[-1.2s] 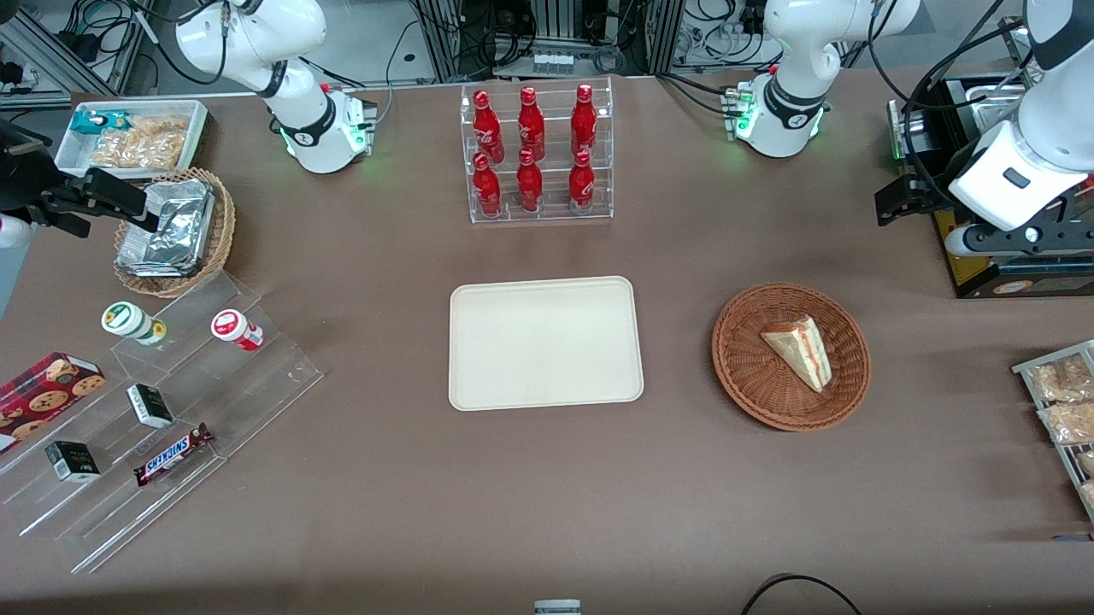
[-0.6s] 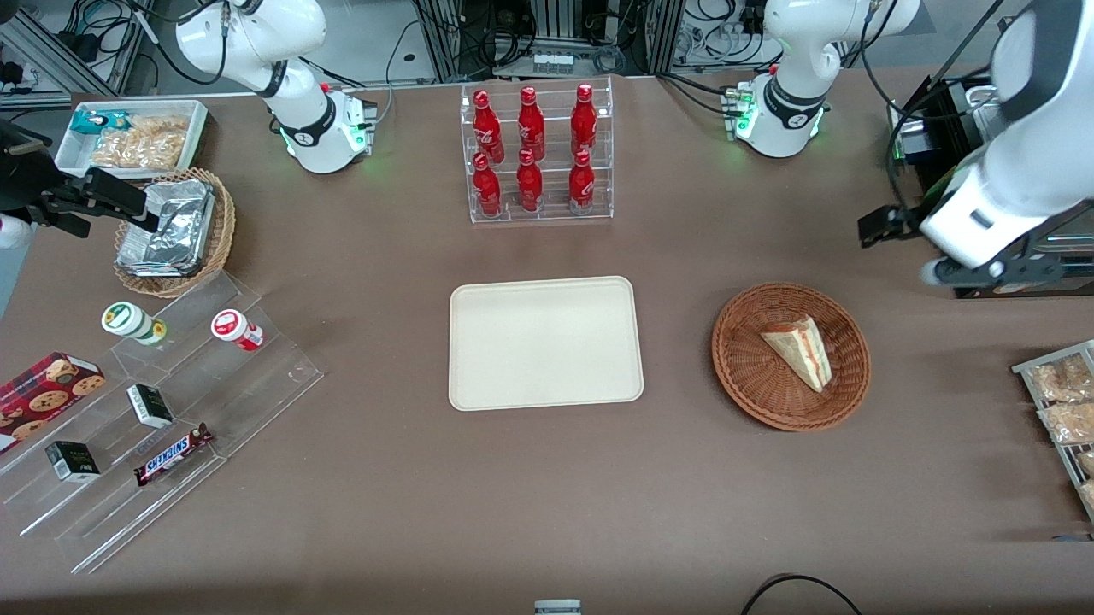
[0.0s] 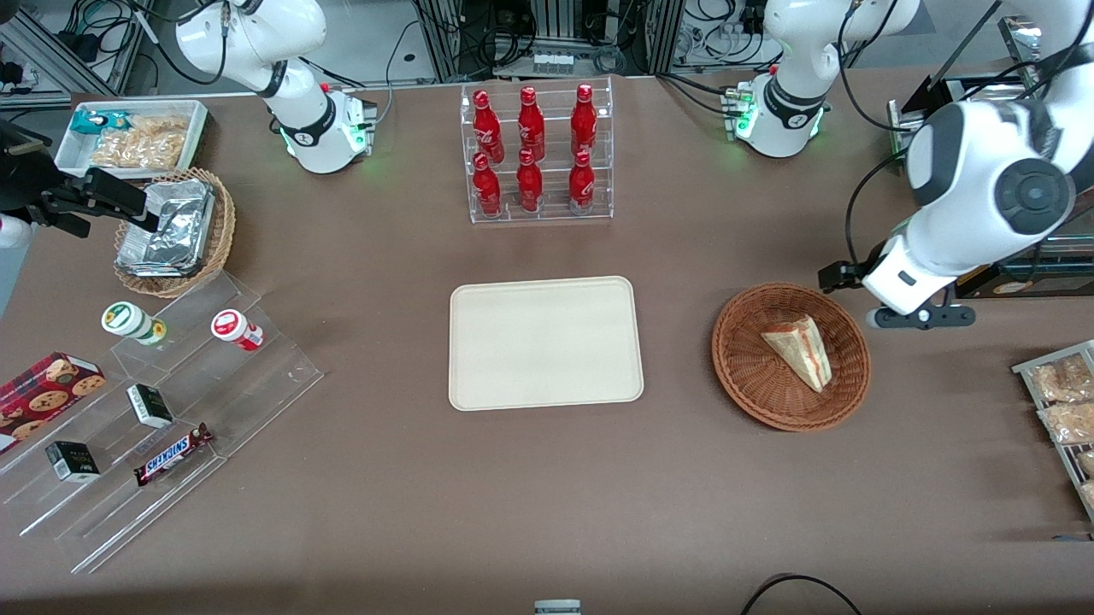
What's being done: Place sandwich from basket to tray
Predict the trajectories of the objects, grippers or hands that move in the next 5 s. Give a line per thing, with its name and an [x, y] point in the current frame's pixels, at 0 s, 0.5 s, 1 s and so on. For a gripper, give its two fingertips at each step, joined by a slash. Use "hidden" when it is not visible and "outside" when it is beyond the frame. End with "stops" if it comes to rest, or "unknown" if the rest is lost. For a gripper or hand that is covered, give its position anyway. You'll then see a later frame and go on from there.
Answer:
triangular sandwich: [798, 350] [798, 350] [798, 350] [798, 350] [799, 351] [772, 348] [728, 341] [641, 346] [585, 348] [553, 345] [546, 343]
gripper: [827, 288]/[883, 286] [812, 313]/[858, 297] [804, 342]/[832, 308] [792, 350]/[818, 316] [791, 351]/[808, 325] [804, 333]/[810, 327] [736, 325]/[744, 323] [637, 328]/[645, 326] [577, 331]/[584, 329] [546, 326]/[553, 324] [535, 328]/[555, 323]

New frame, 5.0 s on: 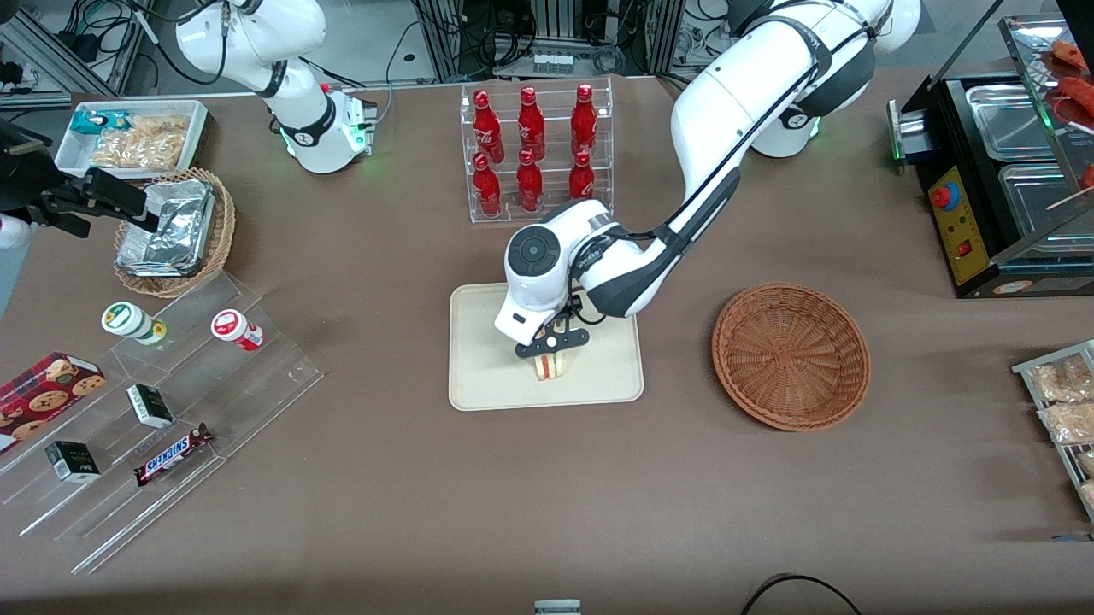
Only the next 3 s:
gripper: [535, 328]/[556, 323] [534, 342]/[584, 330] [596, 333]/[647, 309] [710, 339]/[764, 314] [798, 302]/[859, 285] [888, 246]/[956, 243] [906, 220]/[978, 218]

